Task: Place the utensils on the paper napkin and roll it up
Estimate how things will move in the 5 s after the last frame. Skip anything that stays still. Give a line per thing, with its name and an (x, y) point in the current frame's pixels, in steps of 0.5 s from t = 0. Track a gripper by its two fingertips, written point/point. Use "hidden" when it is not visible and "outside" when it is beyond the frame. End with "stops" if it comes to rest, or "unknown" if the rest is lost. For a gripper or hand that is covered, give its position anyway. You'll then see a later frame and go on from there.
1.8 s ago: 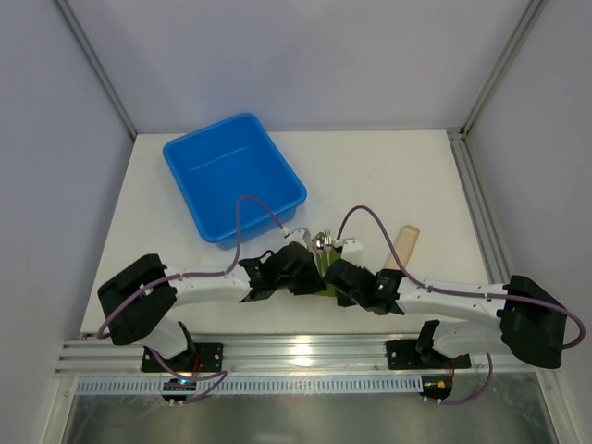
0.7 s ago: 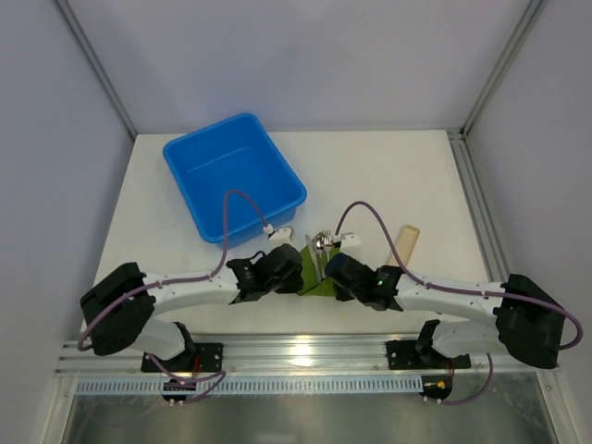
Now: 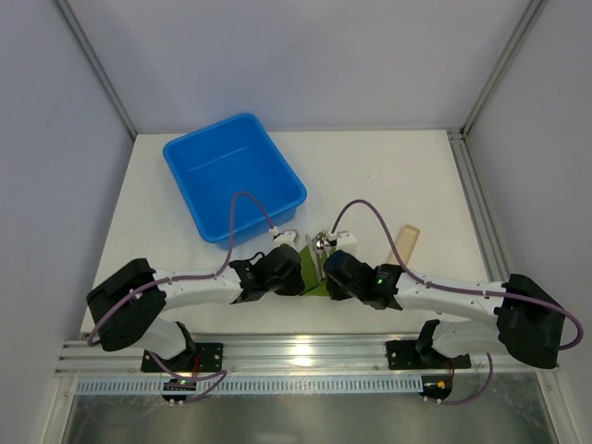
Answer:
robot's left gripper: (303, 285)/(303, 285) (297, 292)/(297, 292) (295, 292)/(295, 292) (306, 279)/(307, 279) (312, 284)/(313, 284) (314, 284)/(315, 284) (316, 277)/(319, 277) (312, 277)/(317, 277) (310, 279)/(313, 279) stops
robot's right gripper: (328, 287)/(332, 286) (321, 283)/(324, 282) (321, 284)/(324, 283) (322, 283)/(326, 282) (326, 276)/(330, 275) (330, 277)/(335, 276) (329, 276)/(336, 274) (330, 279)/(333, 278) (329, 280)/(334, 279) (330, 278)/(337, 276) (331, 278)/(339, 276)

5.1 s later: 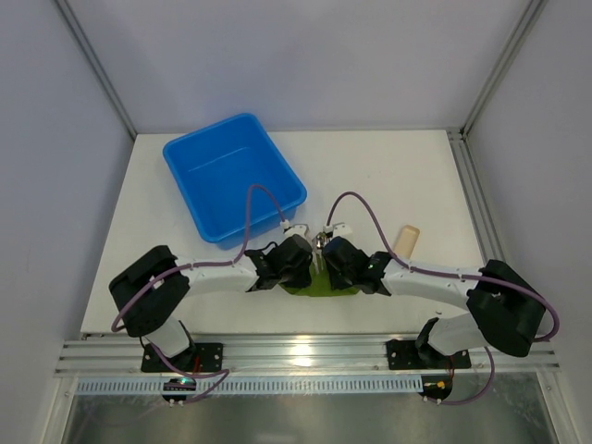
robot's left gripper: (308, 280)/(310, 280) (306, 280)/(308, 281) (308, 279)/(310, 279) (314, 278)/(316, 278) (320, 278)/(322, 278) (318, 281)/(321, 282) (315, 284)/(318, 284) (311, 288)/(314, 288) (307, 292)/(311, 292) (303, 295)/(307, 295) (304, 296)/(307, 296)
robot's right gripper: (332, 279)/(339, 277) (332, 280)/(339, 278) (331, 280)/(338, 278) (331, 280)/(338, 278) (330, 279)/(337, 277) (332, 285)/(341, 282) (337, 294)/(346, 291) (338, 294)/(347, 292) (340, 294)/(349, 292) (340, 294)/(350, 292) (337, 286)/(347, 284)

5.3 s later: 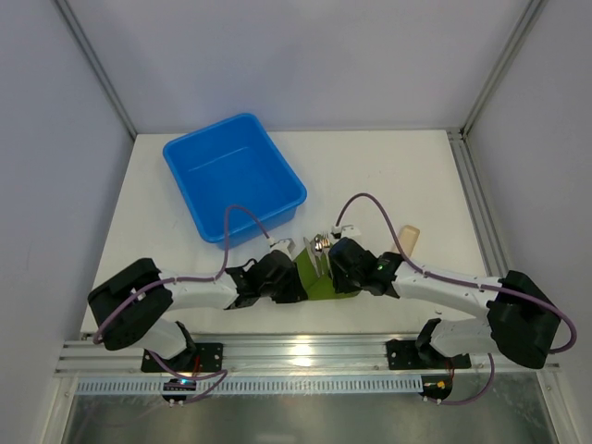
robot's left gripper: (303, 296)/(307, 296) (309, 287)/(313, 287) (316, 285)/(320, 285) (320, 284)/(324, 284) (321, 283)/(325, 283) (322, 283)/(326, 283) (326, 281)/(330, 281) (330, 281)/(334, 281) stops
robot's right gripper: (335, 284)/(343, 282) (330, 281)/(339, 279) (330, 279)/(338, 277) (358, 264)/(367, 265) (382, 269)/(391, 272) (391, 272)/(400, 276) (390, 268)/(399, 272) (368, 270)/(379, 274) (358, 269)/(368, 272) (357, 279)/(367, 283) (362, 286)/(372, 290)

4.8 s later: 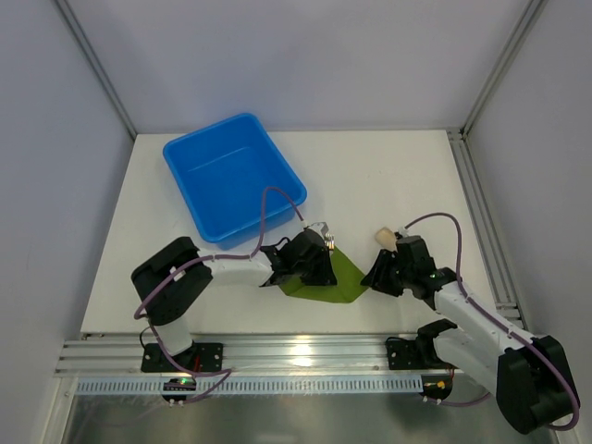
robot's right gripper: (362, 283)/(372, 287) (360, 282)/(369, 287) (349, 275)/(357, 280) (345, 285)/(353, 289) (346, 276)/(354, 279) (350, 272)/(360, 274) (356, 278)/(366, 281) (360, 285)/(370, 288) (362, 287)/(372, 291) (352, 282)/(361, 286) (346, 286)/(353, 291)

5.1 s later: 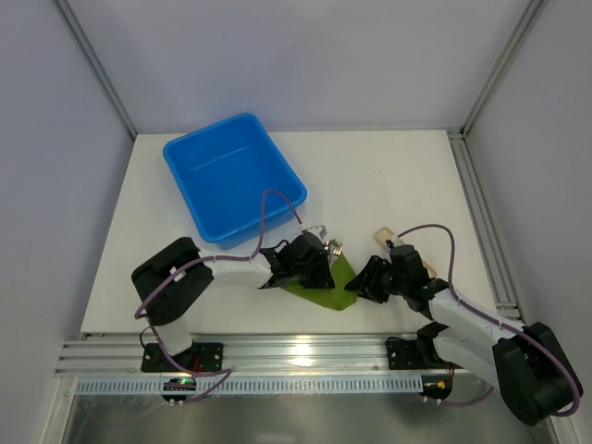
green paper napkin: (323, 279) (323, 279) (322, 279) (320, 277) (320, 277) (320, 277) (320, 277) (319, 277) (317, 277) (313, 276) (309, 275)
robot's left gripper: (330, 285)/(334, 285) (329, 286)/(333, 286) (329, 286)/(333, 286) (333, 282)/(337, 282) (334, 279)/(337, 279) (323, 289)/(327, 290) (320, 298)/(324, 298) (322, 296)/(325, 296) (326, 291)/(330, 291) (325, 291)/(329, 291) (319, 290)/(322, 290)
robot's right gripper: (346, 287)/(354, 292) (350, 289)/(355, 292) (349, 281)/(350, 282) (349, 276)/(349, 276) (351, 276)/(351, 276) (351, 277)/(351, 277) (350, 277)/(350, 277) (345, 273)/(345, 273) (341, 273)/(341, 273) (331, 271)/(331, 271) (325, 269)/(325, 269)

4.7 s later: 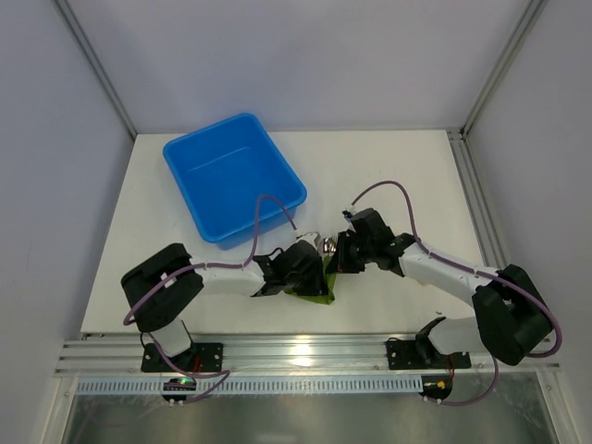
robot's left gripper: (323, 291)/(327, 291) (314, 289)/(318, 290) (307, 289)/(311, 290) (300, 287)/(303, 287) (298, 285)/(301, 285) (306, 279)/(312, 280) (309, 286)/(314, 287) (305, 286)/(310, 287) (304, 286)/(308, 287) (302, 283)/(306, 284) (294, 285)/(299, 286)
robot's right gripper: (327, 271)/(327, 271) (321, 268)/(322, 268) (316, 269)/(317, 269) (311, 268)/(311, 268) (306, 268)/(306, 268) (305, 268)/(306, 268) (305, 268)/(306, 268) (302, 265)/(310, 265) (307, 268)/(323, 267) (304, 273)/(322, 273) (305, 278)/(317, 278)

